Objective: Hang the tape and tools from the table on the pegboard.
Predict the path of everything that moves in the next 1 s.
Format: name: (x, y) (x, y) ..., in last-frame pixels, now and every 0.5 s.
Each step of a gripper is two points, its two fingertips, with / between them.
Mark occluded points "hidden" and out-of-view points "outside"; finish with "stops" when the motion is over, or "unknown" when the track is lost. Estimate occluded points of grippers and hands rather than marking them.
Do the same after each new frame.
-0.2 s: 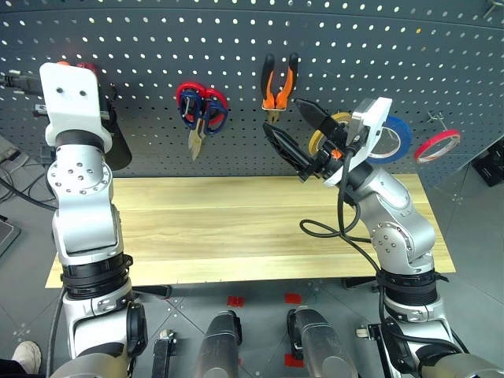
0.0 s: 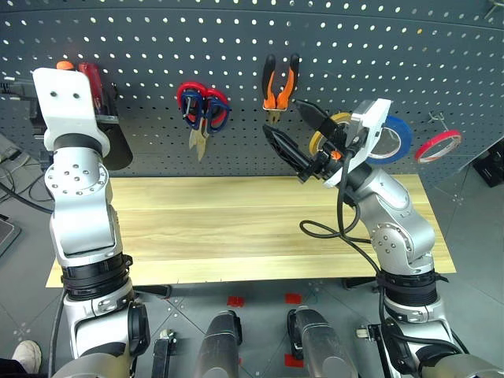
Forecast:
left gripper: (63, 93)/(105, 91) (66, 107)/(148, 106) (117, 165)/(213, 169)
right gripper: (264, 124)/(295, 100) (277, 142)/(309, 118) (302, 161)/(337, 142)

